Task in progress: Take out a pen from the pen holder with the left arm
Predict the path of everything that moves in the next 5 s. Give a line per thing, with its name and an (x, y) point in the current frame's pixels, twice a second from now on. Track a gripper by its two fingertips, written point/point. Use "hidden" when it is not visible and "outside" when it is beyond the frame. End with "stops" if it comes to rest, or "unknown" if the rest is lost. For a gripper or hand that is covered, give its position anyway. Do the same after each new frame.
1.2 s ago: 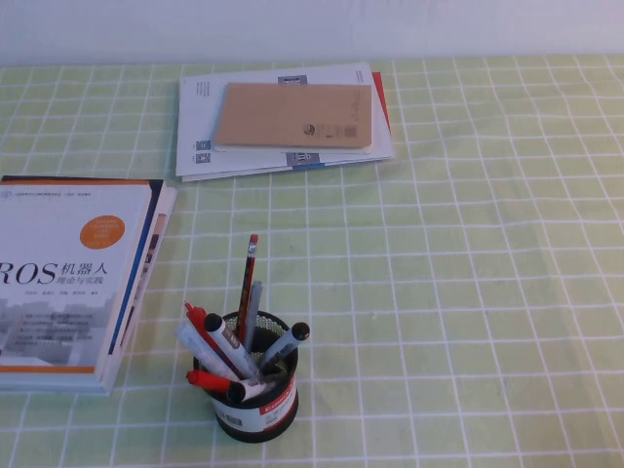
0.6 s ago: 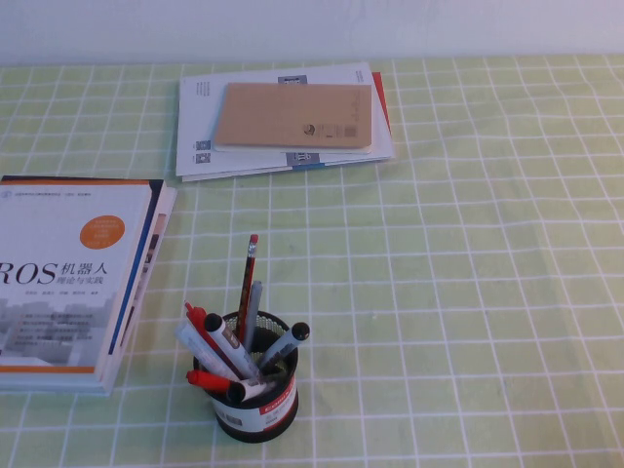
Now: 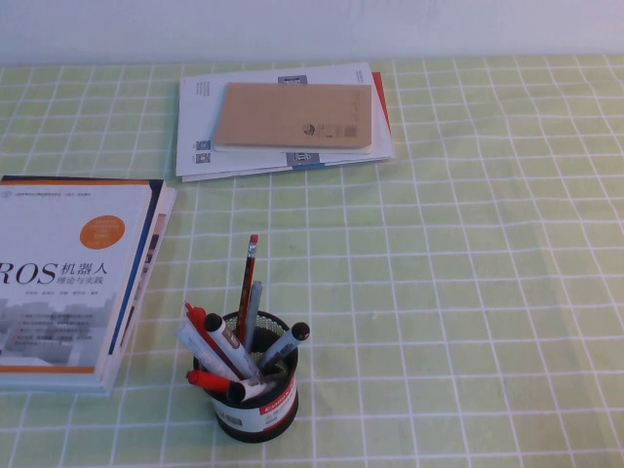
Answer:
red pencil with eraser: (245, 318) (245, 318) (245, 318) (245, 318) (244, 318) (241, 320) (236, 323) (232, 318) (211, 233) (183, 155) (184, 220)
robot's left gripper: outside outside outside (151, 216)/(151, 216) (253, 233)/(261, 236) (236, 230)/(273, 244) (242, 236)/(269, 244) (258, 239)/(259, 240) (275, 115)/(275, 115) (222, 60)/(222, 60) (220, 157)/(221, 157)

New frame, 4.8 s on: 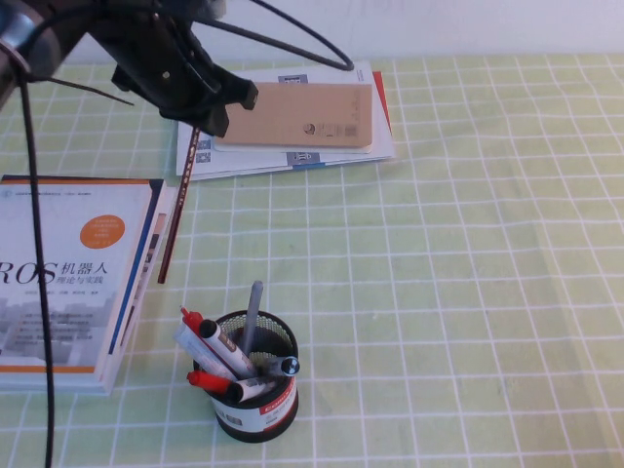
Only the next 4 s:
red pencil with eraser: (181, 197) (188, 254) (186, 266) (188, 269) (190, 271) stops
robot's left gripper: (220, 128)/(220, 128) (224, 196)/(225, 196) (227, 214)/(227, 214) (220, 213)/(233, 216) (188, 90)/(191, 91) (82, 149)/(82, 150) outside outside outside

